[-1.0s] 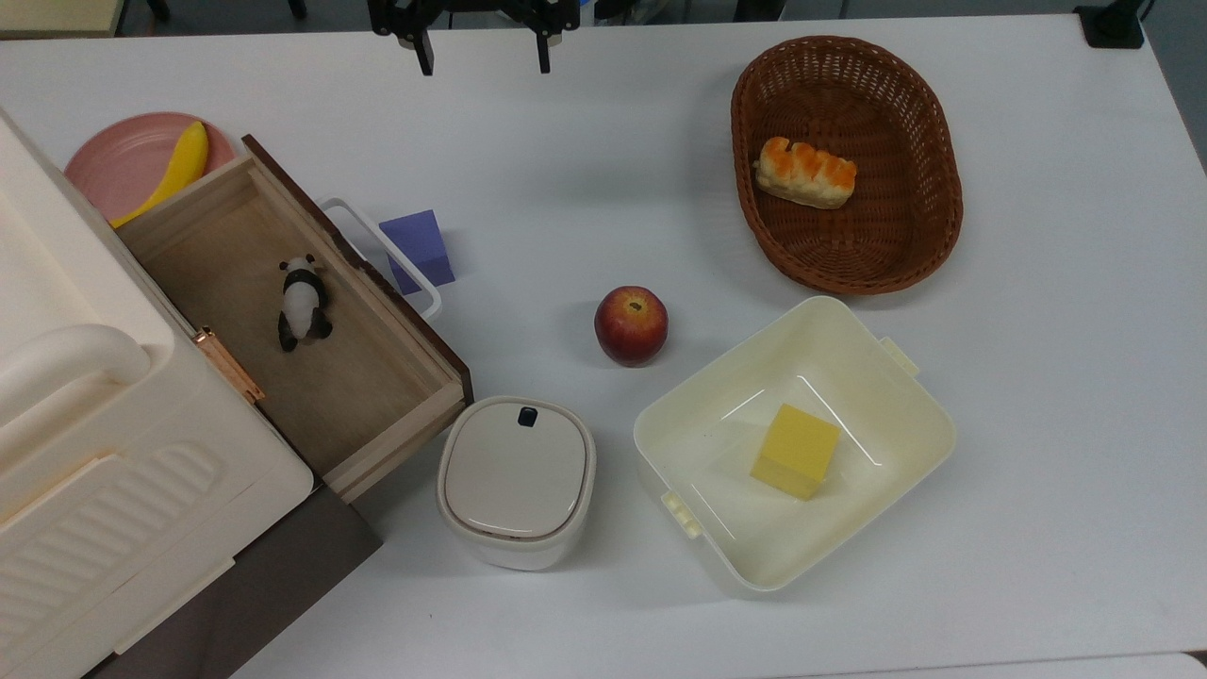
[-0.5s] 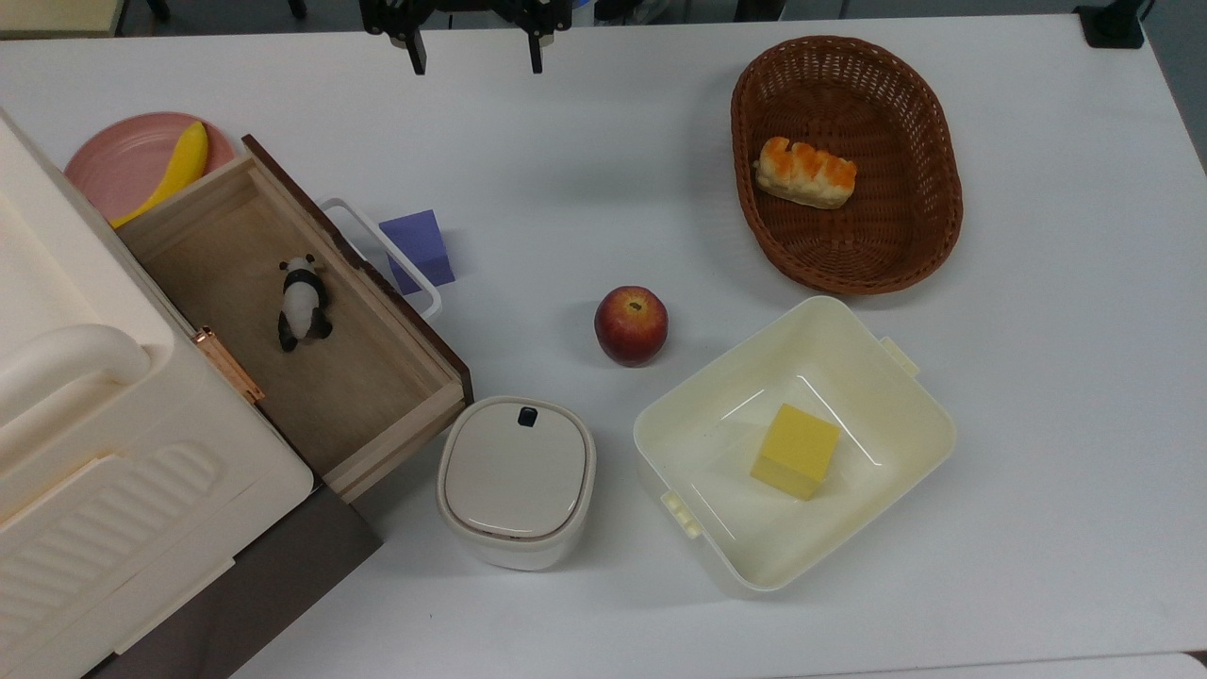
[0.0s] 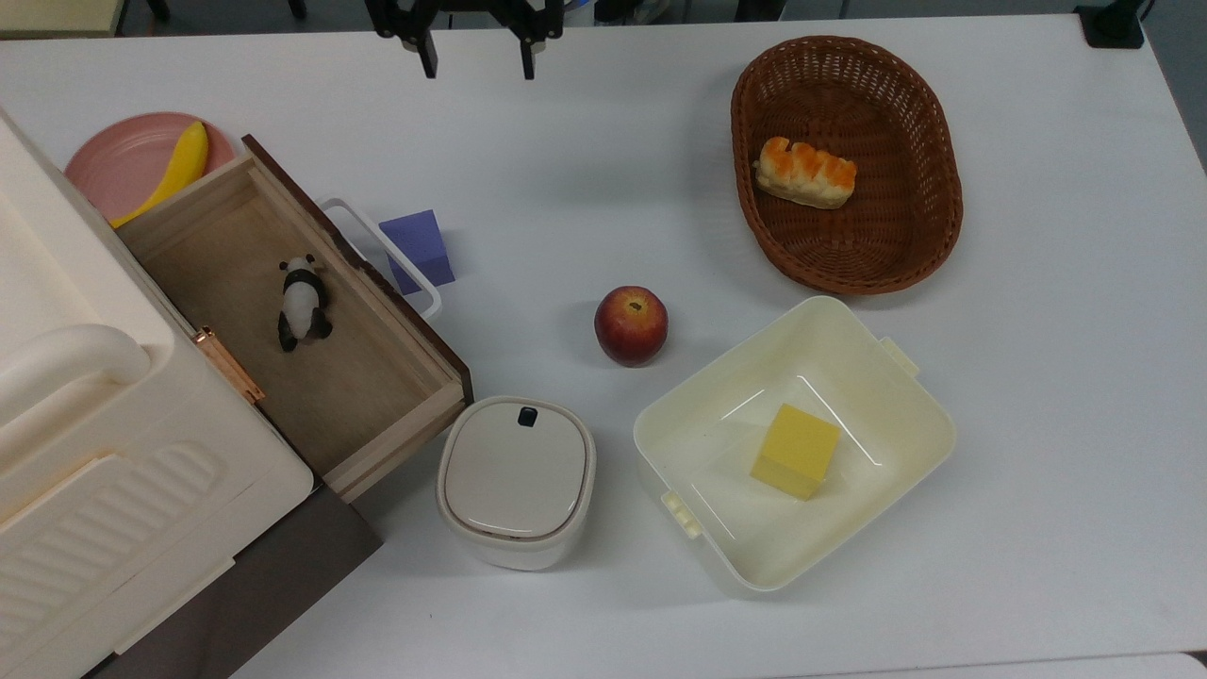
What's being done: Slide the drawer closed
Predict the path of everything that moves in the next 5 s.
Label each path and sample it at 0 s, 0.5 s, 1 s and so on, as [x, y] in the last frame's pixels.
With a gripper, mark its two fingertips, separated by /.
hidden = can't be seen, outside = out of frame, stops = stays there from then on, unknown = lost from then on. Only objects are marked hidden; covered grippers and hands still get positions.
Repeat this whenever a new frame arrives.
wooden drawer with white handle: [283, 324] [283, 324] [283, 324] [283, 324] [283, 324] [275, 329] [249, 344] [216, 364] [181, 389] [155, 407] [147, 413]
toy panda: [302, 304] [302, 304] [302, 304] [302, 304] [302, 304] [294, 308] [268, 322] [243, 336] hidden hidden hidden
gripper: [438, 70]/[526, 71] [496, 79]/[497, 79] [507, 94]/[507, 94] [460, 222]/[461, 222] [445, 243]/[445, 244] [420, 257]/[421, 257] [393, 264]/[393, 264] [331, 275]/[332, 275] [279, 287]/[279, 288] [248, 297]/[248, 297] [247, 298]/[247, 298]

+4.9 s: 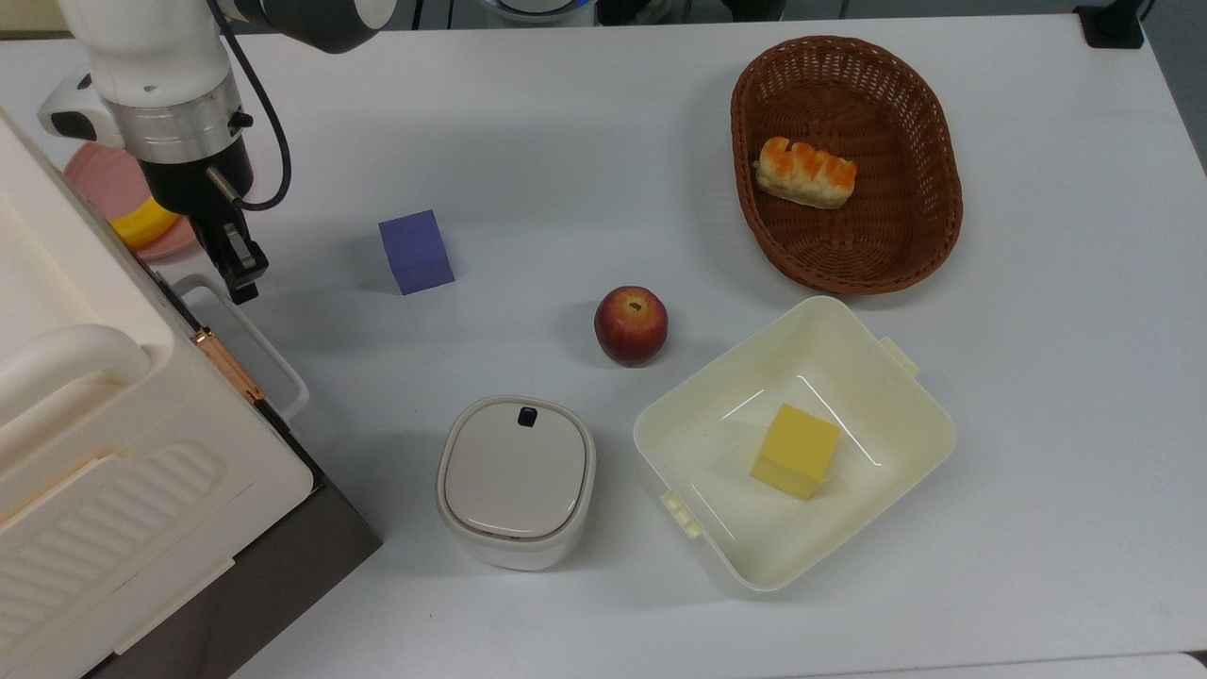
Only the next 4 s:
gripper: [247, 297]/[247, 297] [255, 305]/[256, 306] [437, 337]/[438, 337] [536, 208]/[537, 208] [503, 96]/[504, 95] [468, 85]/[533, 78] [424, 76]/[530, 65] [404, 75]/[512, 68] [409, 73]/[517, 66]

